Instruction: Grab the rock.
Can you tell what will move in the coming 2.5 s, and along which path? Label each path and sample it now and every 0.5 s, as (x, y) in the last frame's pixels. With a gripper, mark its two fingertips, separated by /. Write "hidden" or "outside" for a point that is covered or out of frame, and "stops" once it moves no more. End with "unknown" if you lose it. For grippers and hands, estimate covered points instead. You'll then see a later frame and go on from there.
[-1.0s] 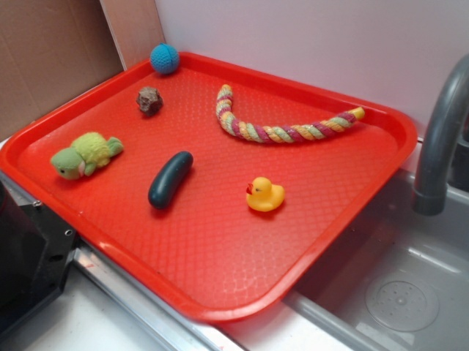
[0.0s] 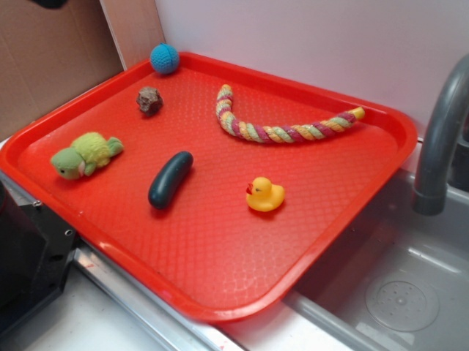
brown rock: (149, 101) (149, 101) (149, 101) (149, 101) (151, 100) (106, 70)
black robot gripper: outside (80, 22)/(115, 43) (113, 56)/(149, 82) (129, 86)/(162, 111) (137, 93)/(166, 114) (92, 65)/(125, 84)

